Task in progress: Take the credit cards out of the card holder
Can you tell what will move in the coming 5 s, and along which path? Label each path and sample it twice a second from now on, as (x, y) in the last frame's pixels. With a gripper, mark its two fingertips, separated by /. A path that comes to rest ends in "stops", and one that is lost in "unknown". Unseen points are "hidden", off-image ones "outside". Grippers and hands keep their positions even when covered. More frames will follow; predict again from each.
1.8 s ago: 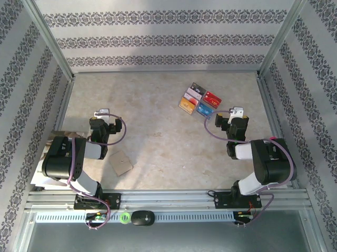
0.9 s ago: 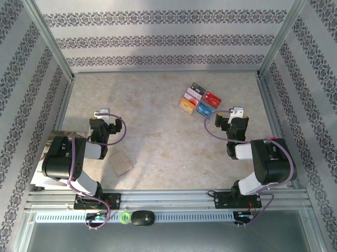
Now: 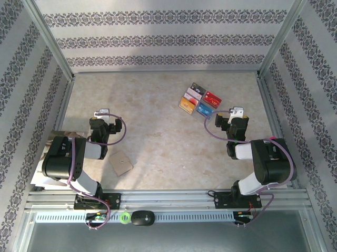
clear acrylic card stand: (200, 101) (200, 101) (200, 101) (200, 101) (200, 101) (200, 101) (198, 103) (186, 111) (175, 120) stops
robot's left gripper: (99, 118)/(117, 117) (89, 108)/(108, 104) (84, 113)/(96, 100) (107, 114)/(116, 103) (139, 104)/(150, 98) (144, 108)/(156, 103) (140, 114)/(152, 110) (131, 119)/(142, 114) (122, 124)/(134, 118) (119, 125)/(132, 118) (119, 128)/(132, 121)
robot's right gripper: (222, 114)/(240, 116) (232, 106)/(250, 111) (238, 100)/(249, 114) (225, 98)/(232, 109) (225, 101)/(230, 108) (217, 95)/(220, 101) (202, 96)/(205, 100) (184, 100)/(186, 104) (162, 107)/(164, 110) (161, 83)/(164, 87) (185, 82)/(189, 86)

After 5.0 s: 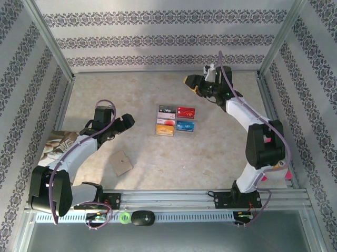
clear acrylic card stand: (175, 120) (175, 120) (175, 120) (168, 117) (167, 117) stops
beige card holder: (121, 163) (121, 163) (121, 163) (121, 163) (121, 163) (121, 163) (130, 161) (141, 154) (147, 145) (151, 137) (151, 137)
robot's left gripper: (119, 128)/(132, 121) (119, 135)/(132, 127) (118, 134)/(132, 126) (117, 136)/(131, 127) (104, 142)/(118, 132) (106, 164)/(114, 157) (119, 165)/(124, 161) (135, 154)/(135, 154) (142, 137)/(142, 137) stops
robot's right gripper: (184, 81)/(189, 86) (203, 127)/(209, 130) (198, 131)/(204, 133) (191, 125)/(197, 127) (188, 122)/(196, 124) (170, 129)/(177, 128) (167, 133)/(174, 131) (163, 134)/(169, 133) (149, 140)/(156, 137) (149, 138)/(157, 136) (148, 138)/(156, 135)

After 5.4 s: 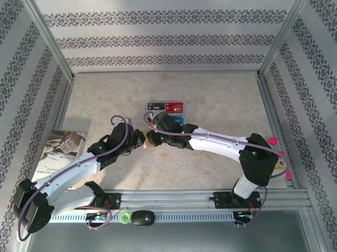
beige card holder: (151, 137) (151, 138) (157, 148) (161, 149) (164, 148) (169, 150) (173, 151) stops
robot's left gripper: (144, 136)/(144, 136) (144, 136)/(144, 136) (150, 148)/(150, 148) (148, 156)/(157, 153) (140, 150)/(152, 146) (138, 155)/(149, 151) (142, 156)/(153, 152) (140, 151)/(153, 148) (129, 149)/(146, 145) (127, 152)/(144, 148) (129, 154)/(145, 150)
robot's right gripper: (150, 136)/(153, 134) (152, 135)/(153, 134) (174, 142)/(175, 142) (178, 140)/(178, 140) (164, 141)/(164, 141) (171, 143)/(171, 143) (201, 151)/(201, 151) (194, 140)/(203, 140) (166, 150)/(178, 145) (162, 154)/(175, 147) (163, 156)/(174, 150)

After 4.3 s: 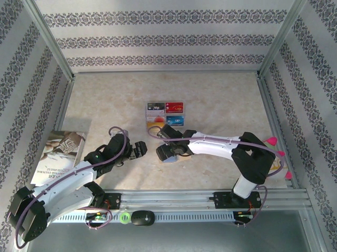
robot's left gripper: (127, 152)/(144, 147) (127, 153)/(144, 148) (134, 155)/(148, 151) (146, 153)/(156, 151) (150, 154)/(159, 153) (150, 154)/(158, 154) (150, 154)/(160, 154) (149, 153)/(159, 153) (151, 158)/(160, 159) (149, 161)/(155, 162) (154, 157)/(161, 158)
robot's right gripper: (162, 154)/(176, 147) (163, 156)/(175, 149) (164, 155)/(173, 151) (166, 152)/(169, 151) (167, 154)/(171, 153) (178, 153)/(185, 153) (180, 143)/(187, 143) (177, 154)/(180, 154) (181, 140)/(187, 140) (182, 142)/(188, 143) (177, 147)/(184, 147)

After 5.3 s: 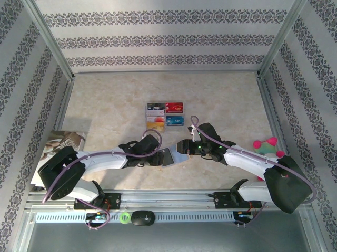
black credit card: (166, 157) (167, 156) (167, 155) (167, 155) (167, 155) (168, 155) (168, 155) (168, 155) (172, 155) (177, 155) (178, 154)
robot's left gripper: (154, 159)/(161, 159) (157, 156)/(163, 156) (157, 148)/(165, 148) (156, 149)/(168, 152) (157, 155)/(165, 157) (159, 155)/(164, 156) (159, 155)/(165, 157) (159, 156)/(165, 157) (154, 157)/(163, 159) stops
robot's right gripper: (176, 147)/(183, 148) (176, 146)/(181, 147) (175, 151)/(178, 151) (174, 151)/(177, 151) (174, 151)/(177, 151) (173, 154)/(176, 154) (172, 155)/(175, 155) (172, 155)/(173, 156) (175, 154)/(175, 154) (183, 153)/(183, 153) (186, 152)/(186, 152)

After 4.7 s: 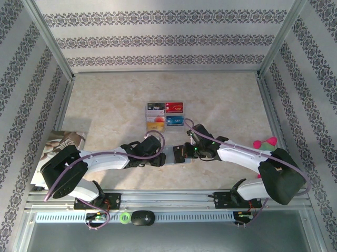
black credit card: (179, 154) (177, 154) (176, 154) (177, 150) (177, 134) (167, 111) (156, 100) (156, 103) (155, 104) (162, 108) (170, 115)
robot's left gripper: (153, 157)/(163, 159) (152, 157)/(163, 160) (152, 157)/(163, 160) (152, 157)/(163, 159) (144, 145)/(160, 146) (125, 142)/(143, 140) (119, 145)/(137, 143) (116, 144)/(134, 140) (117, 143)/(135, 140) (121, 138)/(137, 134) (123, 136)/(139, 133)
robot's right gripper: (184, 153)/(184, 153) (184, 152)/(184, 152) (176, 152)/(178, 152) (180, 150)/(180, 150) (181, 137)/(182, 137) (166, 108)/(166, 108) (159, 98)/(159, 98) (156, 100)/(156, 99) (156, 101)/(156, 101) (164, 106)/(164, 105) (173, 115)/(173, 115)

